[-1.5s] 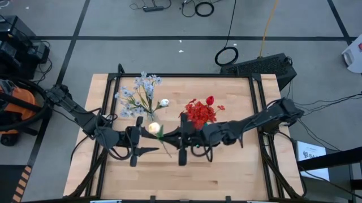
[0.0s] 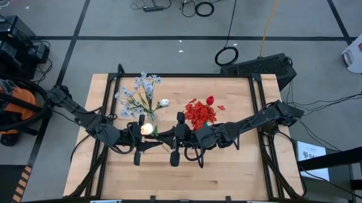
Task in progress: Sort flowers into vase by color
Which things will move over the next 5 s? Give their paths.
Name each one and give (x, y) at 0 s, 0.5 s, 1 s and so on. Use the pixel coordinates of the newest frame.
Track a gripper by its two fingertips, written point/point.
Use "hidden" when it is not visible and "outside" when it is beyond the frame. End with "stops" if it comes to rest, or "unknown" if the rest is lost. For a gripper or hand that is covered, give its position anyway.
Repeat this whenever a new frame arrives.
cream tulip: (152, 133) (153, 133) (154, 134) (161, 128) (164, 124) (165, 122) (164, 120) (160, 115) (153, 109) (149, 109) (147, 107)
robot's left gripper: (163, 138)/(163, 143) (163, 140)/(163, 141) (164, 140)/(164, 141) (169, 132)/(169, 133) (171, 130)/(171, 131) (171, 129)/(171, 129) (171, 126)/(171, 127) (167, 119)/(168, 120) (156, 110)/(157, 111) (152, 107)/(153, 108) (151, 104)/(151, 104)
robot's right gripper: (155, 134)/(155, 134) (157, 134)/(158, 131) (190, 140)/(191, 136) (211, 155)/(211, 155) (212, 151)/(212, 151) (219, 132)/(219, 132) (223, 127)/(223, 127) (226, 125)/(226, 125) stops

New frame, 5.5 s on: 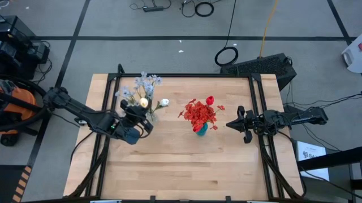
cream tulip: (146, 107) (146, 108) (150, 112) (152, 114) (147, 115) (146, 119) stops
robot's left gripper: (150, 105)/(151, 105) (151, 108)/(152, 109) (154, 111)/(155, 113) (155, 109)/(158, 113) (145, 110)/(147, 114) (141, 112)/(142, 117) (127, 105)/(127, 110) (127, 127)/(125, 132) (137, 127)/(136, 130) (139, 125)/(139, 125) (141, 121)/(141, 121)

